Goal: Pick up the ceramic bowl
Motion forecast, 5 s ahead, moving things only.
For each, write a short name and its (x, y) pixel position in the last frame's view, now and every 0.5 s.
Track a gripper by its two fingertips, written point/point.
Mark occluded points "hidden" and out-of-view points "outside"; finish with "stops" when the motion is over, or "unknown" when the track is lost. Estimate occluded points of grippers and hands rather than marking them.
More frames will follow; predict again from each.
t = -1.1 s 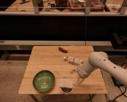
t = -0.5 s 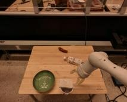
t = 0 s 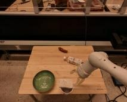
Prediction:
robot's right gripper: (76, 85)/(71, 73) (76, 85)/(71, 73) (76, 85)/(71, 73) (76, 81)/(70, 69) (69, 71)/(60, 61) (66, 69)/(57, 60) (67, 67)/(57, 64) (67, 68)/(57, 65) (60, 65)/(50, 65) (58, 65)/(49, 67) (56, 69)/(47, 71)

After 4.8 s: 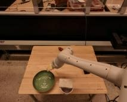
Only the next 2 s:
robot's right gripper: (56, 68)/(47, 70) (56, 70)/(47, 73) (55, 72)/(47, 75) (54, 74)/(49, 76) (50, 75)/(49, 76)

